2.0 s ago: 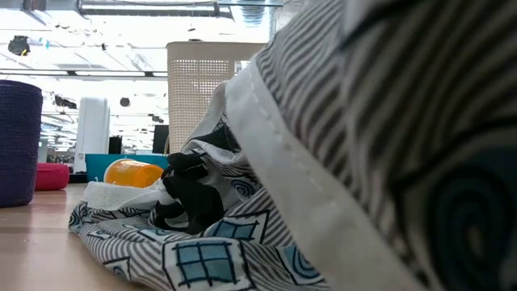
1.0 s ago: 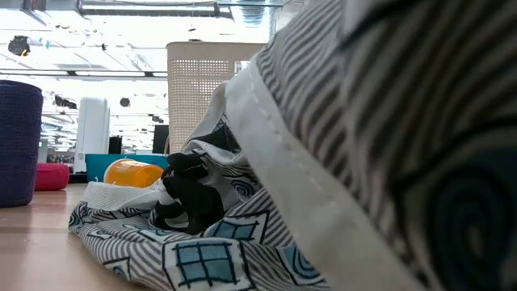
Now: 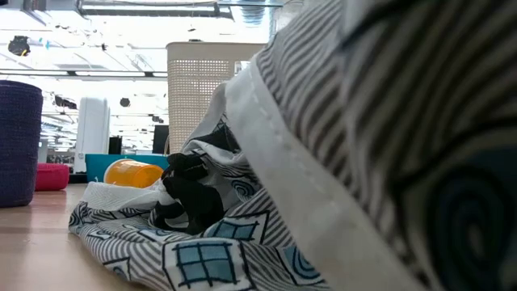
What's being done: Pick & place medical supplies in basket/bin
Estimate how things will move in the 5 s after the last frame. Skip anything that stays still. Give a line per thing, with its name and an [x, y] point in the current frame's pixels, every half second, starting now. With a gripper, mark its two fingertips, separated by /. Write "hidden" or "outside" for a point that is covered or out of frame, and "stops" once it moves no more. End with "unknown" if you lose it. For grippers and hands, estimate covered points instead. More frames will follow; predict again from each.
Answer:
robot's left gripper: outside outside outside outside outside outside outside [99, 57]/[56, 15] [105, 109]/[76, 72] [127, 134]/[135, 95] [127, 144]/[151, 116]
robot's right gripper: [391, 51]/[395, 56] [384, 116]/[396, 119] [379, 139]/[393, 143] [369, 158]/[382, 160] [363, 157]/[380, 160] [371, 140]/[388, 144] [368, 89]/[383, 104] [372, 62]/[386, 82] [370, 53]/[383, 74] [367, 46]/[380, 69] [372, 39]/[383, 64]

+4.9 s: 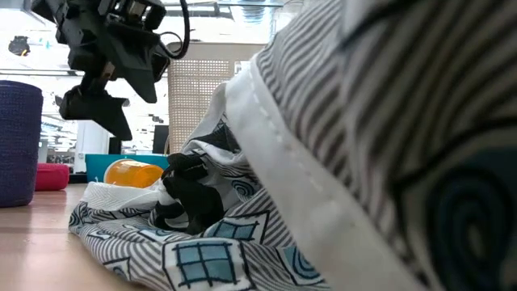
orange pill bottle: [135, 178] [135, 178] [138, 178] [150, 178] [146, 178] [159, 179] [164, 179] stops
robot's left gripper: [132, 139]/[154, 106] [127, 155]/[153, 133] [127, 172]/[156, 150] [132, 131]/[162, 73] [137, 47]/outside [169, 112]/[118, 79] [180, 162]/[138, 163] [177, 173]/[138, 177] [170, 192]/[128, 200] [169, 195]/[137, 201] [165, 195]/[137, 199]
robot's right gripper: [371, 40]/[383, 65] [372, 38]/[384, 63] [376, 34]/[386, 60] [379, 28]/[390, 56] [381, 24]/[392, 52] [382, 25]/[393, 53] [383, 26]/[394, 54] [385, 27]/[396, 55] [390, 25]/[401, 54] stops

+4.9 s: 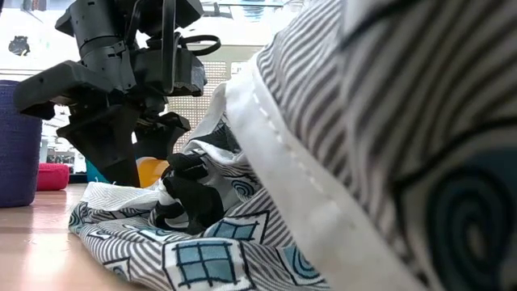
orange pill bottle: [164, 179] [166, 178] [192, 100] hidden hidden hidden hidden hidden hidden hidden hidden
robot's left gripper: [166, 195]/[137, 200] [163, 195]/[140, 198] [181, 121]/[165, 105] [218, 1]/outside outside outside outside outside outside outside outside
robot's right gripper: [390, 24]/[401, 53] [389, 23]/[400, 52] outside outside outside outside outside outside outside outside outside

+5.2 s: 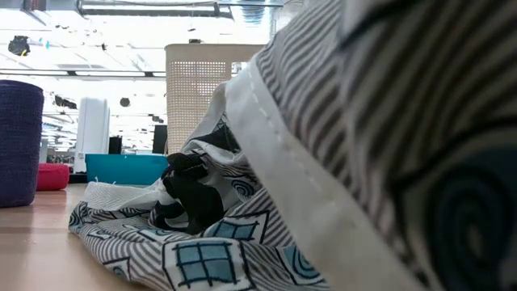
robot's left gripper: outside outside outside outside outside outside outside [59, 34]/[56, 2] [9, 91]/[15, 83] [10, 155]/[23, 156] [29, 160]/[40, 163]
robot's right gripper: outside [411, 9]/[404, 21] [397, 70]/[404, 74] [396, 121]/[406, 123] [392, 135]/[402, 137] [387, 147]/[396, 148] [386, 132]/[391, 134] [382, 61]/[387, 69] [374, 32]/[382, 51] [374, 2]/[383, 35] outside/[387, 31]

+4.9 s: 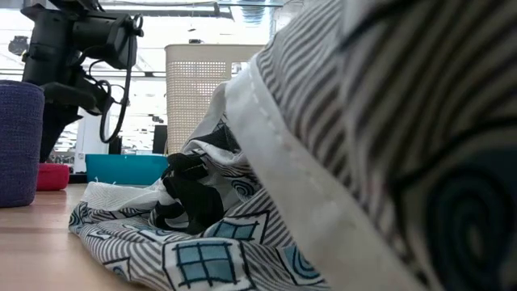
pink bandage roll: [44, 177] [44, 177] [43, 177] [41, 176] [37, 171] [42, 150] [73, 111] [111, 94] [136, 102] [139, 114] [145, 126]
robot's left gripper: [26, 160]/[38, 162] [39, 161]/[50, 162] [49, 167]/[60, 170] [49, 178]/[57, 183] [40, 179]/[45, 183] [40, 156]/[46, 155] [82, 114]/[89, 106] [116, 91]/[127, 87] [139, 94]/[150, 92] [135, 100]/[146, 99] [137, 118]/[147, 117]

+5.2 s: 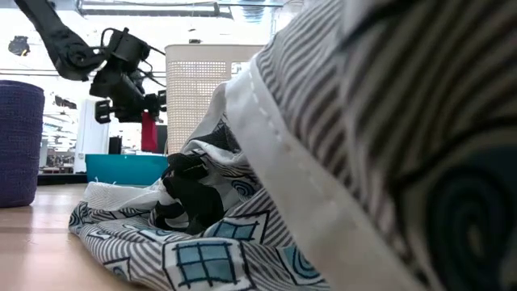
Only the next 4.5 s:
pink bandage roll: [149, 132] [156, 143] [160, 151] [162, 154] [163, 156] stops
robot's left gripper: [145, 120]/[155, 119] [153, 134]/[163, 133] [156, 143]/[165, 141] [158, 148]/[168, 146] [159, 149]/[169, 147] [160, 139]/[173, 136] [161, 113]/[173, 110] [172, 62]/[180, 55] outside outside
robot's right gripper: [375, 5]/[386, 36] [375, 5]/[386, 36] [375, 6]/[387, 37] [375, 6]/[387, 36] [376, 6]/[387, 37] [376, 6]/[387, 36] [372, 13]/[384, 42] [370, 8]/[381, 38] outside/[382, 27] outside/[387, 20]

